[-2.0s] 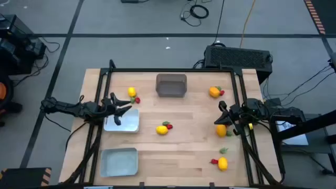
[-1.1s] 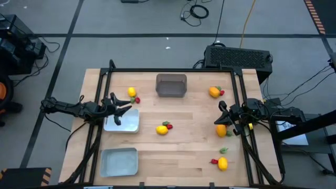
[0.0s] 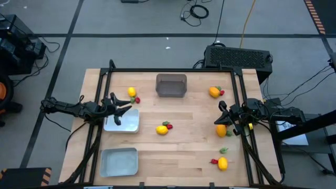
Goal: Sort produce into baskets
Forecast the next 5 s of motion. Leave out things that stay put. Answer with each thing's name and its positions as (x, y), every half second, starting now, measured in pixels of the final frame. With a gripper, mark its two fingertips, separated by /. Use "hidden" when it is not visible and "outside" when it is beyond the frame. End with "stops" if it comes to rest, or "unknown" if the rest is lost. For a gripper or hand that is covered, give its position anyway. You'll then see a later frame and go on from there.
robot's left gripper: (131, 103)/(132, 107) (131, 103)/(132, 107) (131, 103)/(132, 107) (131, 103)/(132, 107) (129, 98)/(130, 102) (131, 94)/(132, 98) (156, 107)/(155, 113) (165, 124)/(164, 130) (170, 125)/(169, 136) (166, 125)/(165, 136) (164, 125)/(164, 135)
robot's right gripper: (214, 123)/(214, 123) (214, 123)/(214, 123) (214, 123)/(214, 123) (214, 123)/(214, 123) (214, 109)/(214, 109) (210, 94)/(210, 94) (199, 104)/(199, 104) (189, 117)/(189, 117) (189, 125)/(189, 125) stops

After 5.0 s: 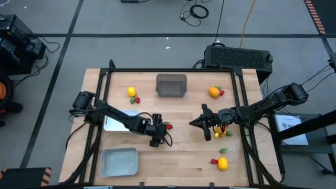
yellow lemon: (162, 130) (162, 130) hidden hidden hidden hidden hidden hidden (134, 117) stops
robot's left gripper: (164, 125)/(164, 135) (164, 127)/(163, 135) (154, 114)/(153, 122) (127, 112)/(129, 120) (126, 111)/(128, 119) (128, 111)/(131, 121) (133, 100)/(137, 109) (123, 86)/(132, 90) (126, 87)/(134, 89) (127, 90)/(136, 92) (127, 92)/(135, 94)

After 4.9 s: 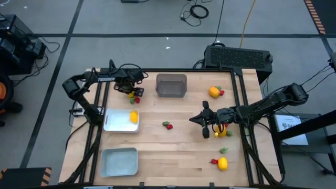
yellow lemon: (132, 92) (131, 92) (133, 96) (136, 100) (136, 105) (126, 114) hidden (121, 119) stops
robot's left gripper: (126, 92)/(135, 95) (128, 92)/(136, 94) (129, 91)/(135, 94) (131, 89)/(137, 92) (136, 110)/(138, 116) (124, 112)/(126, 119) (122, 114)/(124, 120) (123, 112)/(125, 122) (126, 110)/(129, 122) (156, 109)/(157, 123) (174, 126)/(171, 141)
robot's right gripper: (189, 120)/(189, 120) (189, 120)/(189, 120) (189, 120)/(189, 120) (189, 119)/(189, 119) (188, 118)/(188, 118) (188, 119)/(188, 119) (188, 119)/(188, 119) (188, 119)/(188, 119) (188, 119)/(188, 119) (190, 122)/(190, 122) (192, 132)/(192, 132)

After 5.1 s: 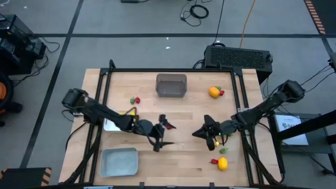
orange fruit: hidden (221, 130) (221, 130) (221, 130) (221, 130) (220, 130) (216, 131) (214, 130) (212, 130) (209, 128) (208, 127)
robot's left gripper: (177, 128)/(175, 143) (198, 138)/(194, 152) (212, 129)/(209, 142) (214, 123)/(211, 136) (213, 122)/(213, 134) (212, 123)/(211, 135) (211, 126)/(208, 138) (211, 126)/(209, 138) (210, 124)/(208, 136) (209, 120)/(207, 132) (208, 120)/(207, 132)
robot's right gripper: (192, 135)/(192, 135) (200, 149)/(200, 149) (224, 136)/(224, 136) (233, 126)/(233, 126) (230, 125)/(230, 125) (228, 127)/(228, 127) (222, 131)/(222, 131) (217, 132)/(217, 132) (216, 131)/(216, 131) (217, 130)/(217, 130) (214, 133)/(214, 133)

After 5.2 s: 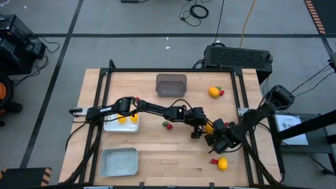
orange fruit: (208, 128) (207, 127) (206, 127) (206, 127) (207, 127) (206, 126) (194, 123) (170, 117) hidden hidden (122, 125)
robot's left gripper: (208, 120)/(206, 132) (207, 121)/(206, 133) (206, 121)/(205, 133) (206, 121)/(204, 133) (207, 121)/(206, 133) (206, 122)/(205, 131) (195, 117)/(193, 126) (168, 110)/(167, 120) (139, 107)/(140, 117) (124, 115)/(127, 123) (122, 115)/(127, 125)
robot's right gripper: (215, 132)/(215, 132) (208, 131)/(208, 131) (204, 131)/(204, 131) (205, 132)/(205, 132) (205, 130)/(205, 130) (205, 130)/(205, 130) (206, 130)/(206, 130) (204, 127)/(204, 127) (204, 126)/(204, 126) (203, 123)/(203, 123) (202, 122)/(202, 122)

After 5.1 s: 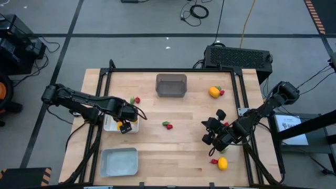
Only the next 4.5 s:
orange fruit: (214, 92) (214, 92) (214, 92) (214, 92) (214, 92) (214, 92) (214, 91) (208, 92) (179, 100) (147, 111)
robot's left gripper: (122, 115)/(127, 125) (141, 114)/(143, 125) (171, 105)/(171, 118) (180, 99)/(178, 112) (178, 96)/(176, 109) (177, 97)/(176, 109) (164, 91)/(165, 103) (142, 79)/(148, 90) (134, 76)/(142, 84) (120, 72)/(131, 77)
robot's right gripper: (202, 122)/(202, 122) (202, 121)/(202, 121) (210, 99)/(210, 99) (213, 92)/(217, 90) (211, 93)/(217, 87) (212, 96)/(218, 90) (213, 96)/(218, 92) (208, 95)/(212, 91) (177, 106)/(181, 100) (146, 115)/(148, 108)

